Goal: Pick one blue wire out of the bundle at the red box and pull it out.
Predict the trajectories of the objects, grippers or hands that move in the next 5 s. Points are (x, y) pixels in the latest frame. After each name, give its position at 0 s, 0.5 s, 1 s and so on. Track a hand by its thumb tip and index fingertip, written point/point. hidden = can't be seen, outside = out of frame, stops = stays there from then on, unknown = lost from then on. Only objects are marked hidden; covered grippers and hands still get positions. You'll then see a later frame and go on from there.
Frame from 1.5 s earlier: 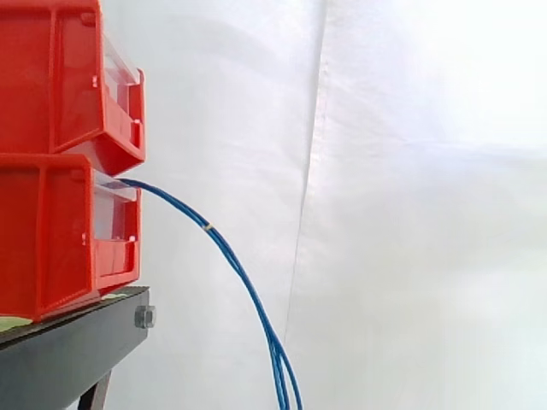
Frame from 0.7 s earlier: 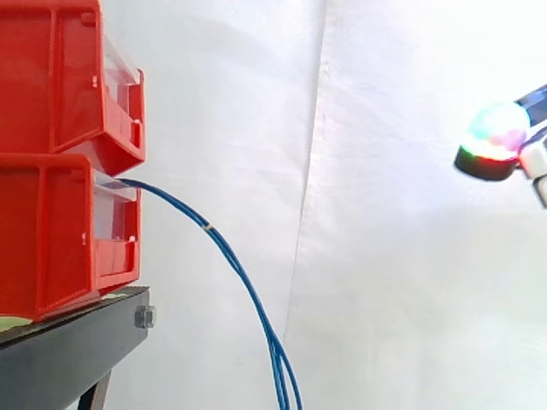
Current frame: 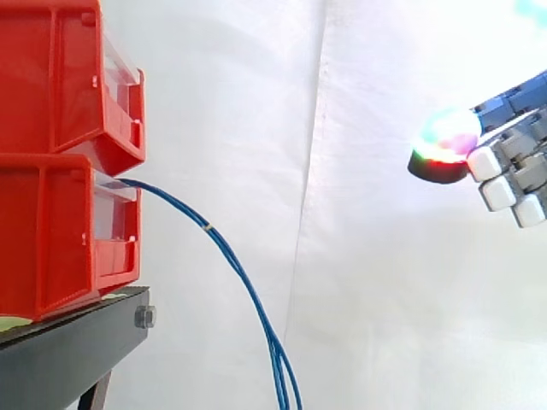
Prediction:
five-fingered robot hand: (513, 9)/(424, 143) (442, 45)/(358, 176) (371, 82)/(292, 208) (305, 116)/(229, 239) (255, 143)/(175, 264) (239, 141)/(158, 262) (237, 149)/(159, 261) (240, 167)/(166, 263) (244, 187)/(174, 265) (249, 208)/(183, 267) (250, 220)/(187, 269)

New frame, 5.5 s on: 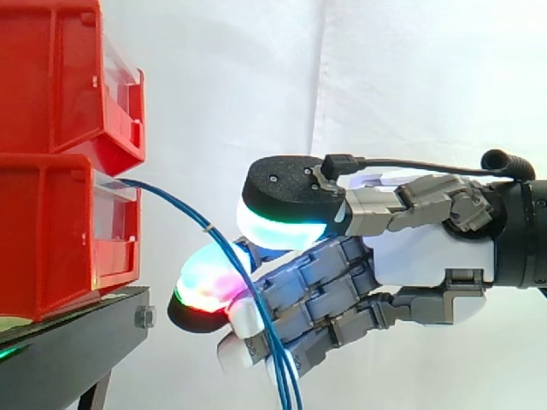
blue wire: (240, 268) (262, 259) (259, 257) (246, 263) (248, 259) (252, 255) (248, 259) (243, 264) (249, 258) (258, 248) (267, 237)
blue wire: (238, 270) (261, 260) (258, 258) (245, 264) (246, 261) (250, 256) (246, 261) (241, 266) (247, 258) (255, 247) (263, 236)
blue wire: (241, 269) (250, 257) (252, 256) (243, 262) (242, 257) (245, 253) (242, 257) (239, 263) (240, 255) (241, 243) (243, 231)
five-fingered robot hand: (250, 227)/(189, 270) (248, 220)/(199, 256) (243, 204)/(192, 246) (225, 198)/(176, 244) (210, 190)/(165, 234) (206, 184)/(162, 226) (213, 196)/(170, 238) (226, 218)/(184, 257) (223, 211)/(181, 244) (217, 197)/(173, 223) (210, 184)/(166, 202)

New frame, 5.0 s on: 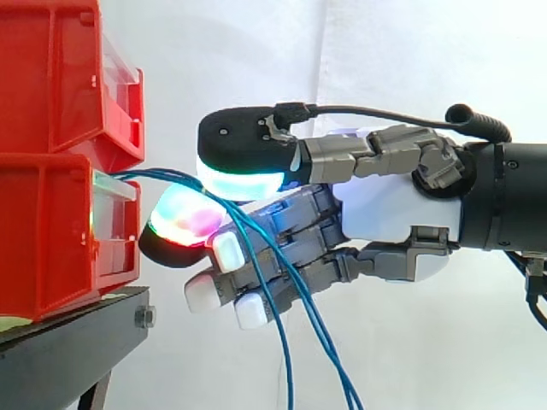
blue wire: (267, 237) (262, 237) (299, 214) (312, 184) (326, 166) (346, 143) (362, 105) (367, 99) (367, 115) (367, 120) (368, 120)
blue wire: (263, 236) (260, 237) (296, 217) (309, 186) (322, 166) (340, 141) (361, 107) (368, 101) (365, 117) stops
blue wire: (243, 231) (241, 228) (294, 211) (304, 179) (311, 155) (321, 126) (341, 91) (347, 84) (343, 97) (341, 100) (347, 103)
five-fingered robot hand: (210, 184)/(166, 202) (211, 184)/(165, 198) (273, 184)/(234, 190) (291, 153)/(252, 162) (302, 134)/(264, 143) (312, 107)/(278, 114) (329, 72)/(291, 83) (337, 59)/(295, 78) (338, 60)/(295, 90) (340, 84)/(296, 94) (337, 58)/(294, 95)

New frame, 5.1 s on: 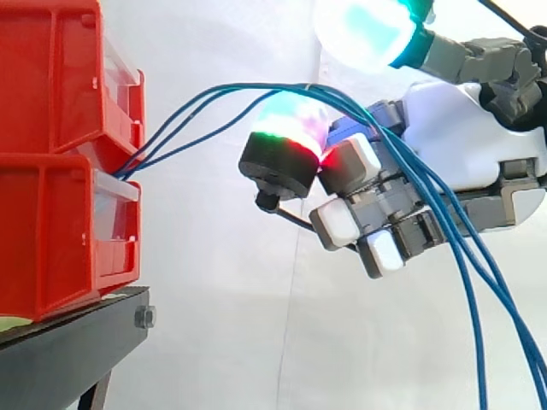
blue wire: (368, 120) (369, 105) (370, 124) (370, 143) (364, 146) (357, 149) (350, 151) (359, 141) (367, 131) (372, 125) (371, 124)
blue wire: (365, 120) (368, 108) (367, 128) (366, 147) (360, 148) (354, 149) (348, 150) (355, 140) (363, 130) (344, 140) (285, 182)
blue wire: (349, 103) (376, 113) (370, 132) (364, 150) (354, 164) (344, 177) (333, 190) (341, 179) (348, 167) (325, 176) (258, 217)
five-fingered robot hand: (336, 50)/(293, 96) (352, 54)/(303, 90) (355, 70)/(312, 109) (358, 85)/(320, 129) (356, 104)/(321, 134) (354, 122)/(322, 140) (351, 140)/(322, 145) (354, 129)/(328, 134) (357, 118)/(333, 124) (358, 111)/(336, 117) (359, 112)/(335, 118)

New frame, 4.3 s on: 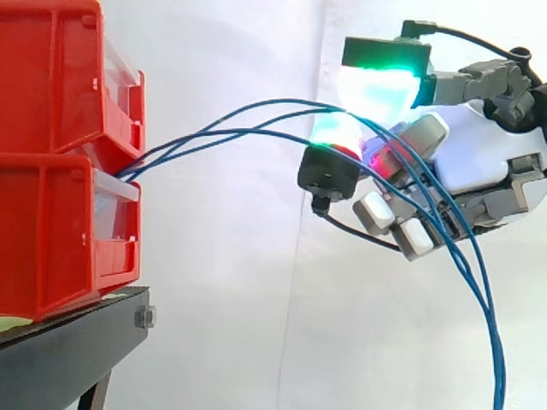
blue wire: (372, 125) (371, 124) (371, 124) (370, 124) (356, 117) (348, 112) (356, 111) (363, 111) (361, 111) (385, 112) (384, 113)
blue wire: (368, 124) (309, 165) (250, 206) (191, 248) (215, 255) stops
blue wire: (352, 160) (285, 200) (217, 241) (150, 282) (178, 281) stops
five-fingered robot hand: (358, 111)/(337, 117) (359, 112)/(336, 118) (360, 113)/(334, 118) (361, 114)/(333, 119) (358, 114)/(335, 116) (356, 111)/(336, 110) (355, 105)/(336, 107) (352, 101)/(337, 106) (353, 102)/(339, 107) (349, 96)/(343, 106) (349, 99)/(344, 108)

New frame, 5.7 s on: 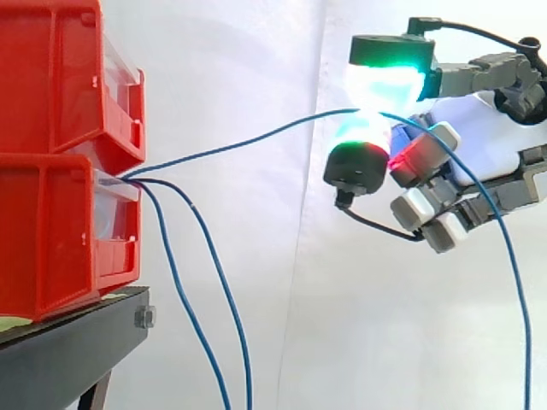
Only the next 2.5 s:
blue wire: (391, 117) (395, 123) (394, 124) (395, 125) (400, 127) (400, 128)
blue wire: (178, 281) (166, 282) stops
five-fingered robot hand: (367, 104)/(365, 114) (376, 115)/(376, 124) (377, 116)/(377, 125) stops

